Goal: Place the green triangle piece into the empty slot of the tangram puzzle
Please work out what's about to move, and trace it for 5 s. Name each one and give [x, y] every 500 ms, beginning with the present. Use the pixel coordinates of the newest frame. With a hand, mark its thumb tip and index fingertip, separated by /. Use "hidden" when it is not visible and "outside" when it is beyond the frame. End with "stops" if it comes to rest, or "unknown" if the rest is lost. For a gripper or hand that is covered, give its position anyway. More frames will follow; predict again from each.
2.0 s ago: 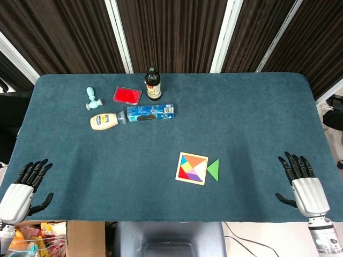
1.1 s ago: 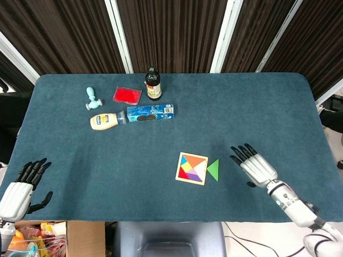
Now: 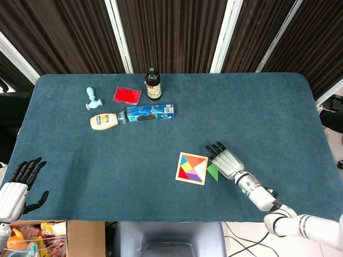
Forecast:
green triangle piece: [214, 170] [214, 171] [213, 172] [206, 169] [200, 168] stops
right robot hand: [219, 171]/[208, 157] [218, 172]/[207, 158] [217, 172]/[207, 158] [210, 169]/[202, 155] [205, 168]/[196, 154] [204, 169]/[195, 156] [203, 170]/[194, 157] [204, 170]/[195, 157] [205, 171]/[195, 157] [204, 185]/[190, 173] [206, 185]/[193, 173]

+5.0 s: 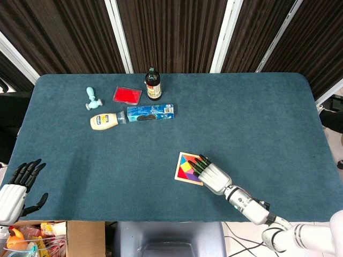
right robot hand: [206, 185]/[193, 173] [209, 183]/[196, 169] [213, 177]/[197, 159] [214, 178]/[199, 160] [214, 180]/[199, 163] [214, 182]/[199, 165] [212, 188]/[195, 174] [211, 190]/[195, 177] [211, 190]/[196, 176] [212, 190]/[196, 176] [220, 189]/[207, 171]

